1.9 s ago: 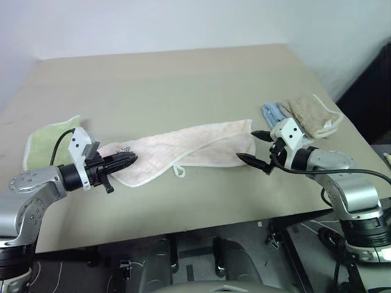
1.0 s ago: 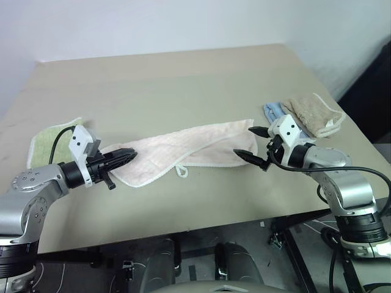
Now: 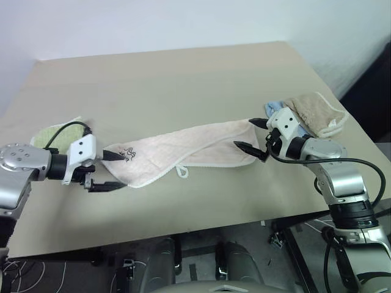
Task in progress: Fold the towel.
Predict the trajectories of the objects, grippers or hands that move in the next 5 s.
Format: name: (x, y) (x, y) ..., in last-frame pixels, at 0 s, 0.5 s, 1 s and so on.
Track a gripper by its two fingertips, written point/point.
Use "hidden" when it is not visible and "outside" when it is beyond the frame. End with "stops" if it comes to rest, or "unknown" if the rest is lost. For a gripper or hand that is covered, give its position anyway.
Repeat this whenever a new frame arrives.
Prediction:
pink towel: (182, 151) (182, 151) (182, 150) (181, 149) (180, 148) (180, 148) (179, 148) (183, 142) (188, 110) (183, 85) (180, 148)
left gripper: (125, 158)/(128, 185) (144, 176)/(134, 203) (142, 177)/(135, 194) (139, 177)/(136, 185) (134, 174)/(135, 179) (127, 178)/(130, 183) (126, 180)/(128, 185) (130, 144)/(132, 147) (112, 68)/(114, 70) (91, 62)/(93, 65) (100, 146)/(101, 148)
right gripper: (248, 120)/(233, 142) (251, 125)/(235, 146) (251, 126)/(235, 146) (252, 126)/(236, 147) (258, 116)/(245, 140) (249, 109)/(247, 132) (243, 117)/(245, 124) (249, 108)/(250, 112) (276, 81)/(276, 84) (288, 80)/(288, 83) (263, 170)/(263, 173)

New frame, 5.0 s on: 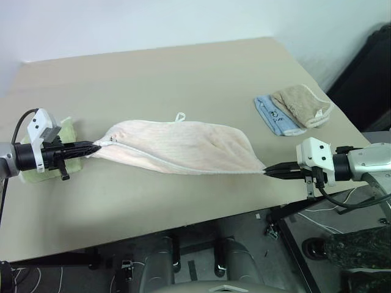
pink towel: (180, 148) (173, 136) (171, 135) (169, 132) (169, 132) (169, 132) (169, 132) (192, 129) (192, 129) (184, 131) (178, 132)
left gripper: (100, 146)/(101, 148) (102, 119)/(104, 121) (99, 123)/(112, 128) (88, 111)/(106, 114) (97, 114)/(115, 122) (110, 121)/(125, 137) (122, 126)/(134, 150) (130, 136)/(141, 159) (136, 141)/(146, 164) (139, 143)/(150, 166) (141, 145)/(153, 167)
right gripper: (263, 170)/(263, 173) (256, 130)/(256, 133) (256, 115)/(252, 128) (266, 108)/(252, 129) (261, 122)/(250, 140) (248, 127)/(248, 143) (239, 133)/(246, 144) (269, 113)/(271, 118) (256, 106)/(253, 113) (229, 110)/(219, 120) (214, 107)/(198, 124)

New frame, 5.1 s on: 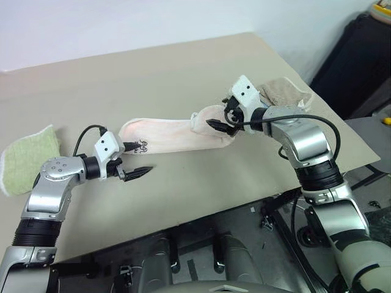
left gripper: (141, 145)/(153, 167) (143, 146)/(155, 167) (145, 147)/(156, 169) (144, 148)/(156, 169) (144, 148)/(156, 169) (145, 148)/(158, 169) (141, 148)/(157, 165) (132, 151)/(152, 158) (134, 150)/(137, 142) (137, 142)/(143, 131) (145, 142)/(147, 139)
right gripper: (222, 101)/(206, 121) (210, 113)/(200, 137) (205, 120)/(197, 139) (191, 132)/(192, 135) (193, 136)/(194, 138) (199, 128)/(194, 151) (204, 115)/(200, 120) (204, 130)/(202, 132) (203, 106)/(203, 109) (207, 114)/(206, 117) (203, 129)/(202, 132)

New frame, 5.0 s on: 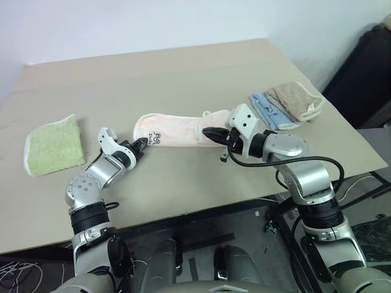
pink towel: (185, 129) (175, 125) (185, 123) (187, 129) (185, 129) (183, 129) (182, 129) (183, 129) (184, 129) (186, 129) (191, 129)
left gripper: (145, 142)/(147, 139) (121, 117)/(122, 113) (185, 125)/(188, 126) (199, 136)/(206, 144) (194, 133)/(199, 139) (188, 131)/(191, 135) (184, 128)/(186, 130) (168, 108)/(170, 108) (164, 130)/(166, 127) (173, 132)/(175, 129) (176, 136)/(178, 132)
right gripper: (203, 129)/(202, 132) (207, 140)/(206, 143) (236, 142)/(235, 145) (238, 143)/(237, 146) (227, 139)/(226, 141) (216, 134)/(215, 136) (209, 127)/(208, 129) (221, 111)/(220, 114) (223, 117)/(223, 120) (222, 124)/(221, 127) (221, 125)/(221, 128)

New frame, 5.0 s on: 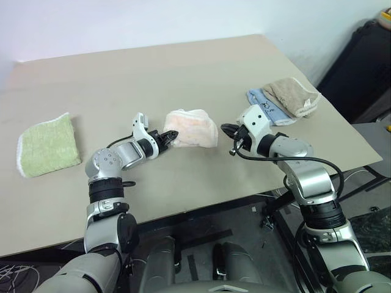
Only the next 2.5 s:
pink towel: (191, 129) (122, 131) (54, 133) (28, 142) (25, 147) (23, 152)
left gripper: (176, 136)/(178, 132) (110, 140)/(110, 137) (43, 144)/(42, 141) (42, 153)/(45, 150) (79, 147)/(91, 147) (116, 141)/(137, 143)

